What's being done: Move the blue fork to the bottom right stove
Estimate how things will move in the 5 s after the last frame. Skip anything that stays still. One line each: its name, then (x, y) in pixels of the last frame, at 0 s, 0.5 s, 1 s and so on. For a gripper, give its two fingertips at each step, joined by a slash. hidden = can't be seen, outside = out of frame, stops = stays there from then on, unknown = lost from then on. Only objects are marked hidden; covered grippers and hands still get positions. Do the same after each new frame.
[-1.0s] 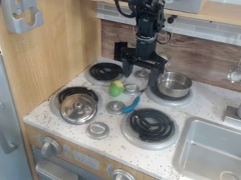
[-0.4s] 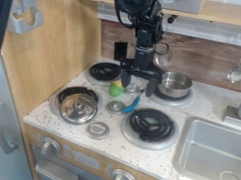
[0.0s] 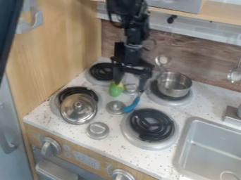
blue-handled fork: (135, 102) (135, 102) (135, 102) (134, 102) (130, 105) (129, 105) (128, 106) (128, 106) (128, 105) (128, 105) (126, 104)
black robot gripper: (117, 83)/(141, 90) (119, 92)/(142, 96) (121, 101)/(142, 105) (123, 103)/(140, 105) (127, 104)/(135, 106) (128, 100)/(134, 101) (129, 105)/(134, 106) (135, 118)/(142, 119) (136, 112)/(148, 113) (135, 108)/(156, 108) (132, 98)/(155, 97)

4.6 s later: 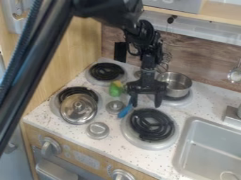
blue-handled fork: (128, 105) (125, 104) (122, 103) (122, 103) (122, 103) (122, 103) (121, 104) (122, 101) (125, 104) (128, 110) (133, 122)
green and yellow toy corn: (116, 88) (116, 88) (116, 88) (116, 88) (116, 88) (116, 88) (111, 89) (108, 88) (111, 87) (113, 88) (114, 88)
black robot gripper: (134, 107)/(157, 107) (131, 96)/(155, 95) (128, 85)/(152, 82) (121, 90)/(144, 88) (116, 97)/(138, 98) (113, 103)/(133, 104) (115, 102)/(126, 101) (117, 100)/(126, 100) (121, 101)/(130, 101) (123, 107)/(135, 107) (130, 119)/(142, 120)

